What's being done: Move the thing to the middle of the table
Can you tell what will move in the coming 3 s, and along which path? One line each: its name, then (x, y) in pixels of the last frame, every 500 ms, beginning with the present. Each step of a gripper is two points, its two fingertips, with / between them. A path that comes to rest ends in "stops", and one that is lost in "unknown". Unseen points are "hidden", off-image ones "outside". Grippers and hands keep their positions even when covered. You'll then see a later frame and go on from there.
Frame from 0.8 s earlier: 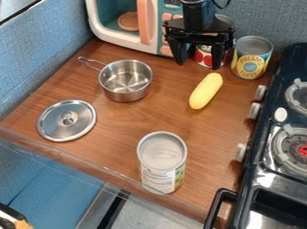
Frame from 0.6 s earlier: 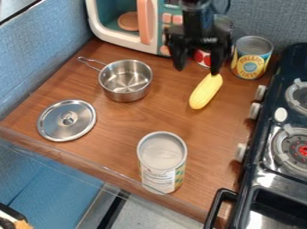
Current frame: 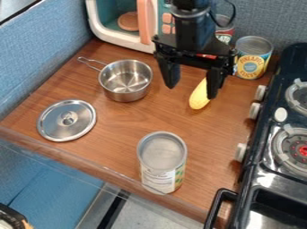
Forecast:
can with white and green label: (162, 163) (163, 162) (170, 159) (176, 157) (191, 147) (199, 127) (204, 115)
black robot gripper: (171, 87)/(211, 98) (136, 120)/(176, 138) (139, 138)/(178, 156) (143, 155)/(180, 174) (157, 153)/(194, 170) (167, 130)/(203, 144) (173, 117)/(209, 129)

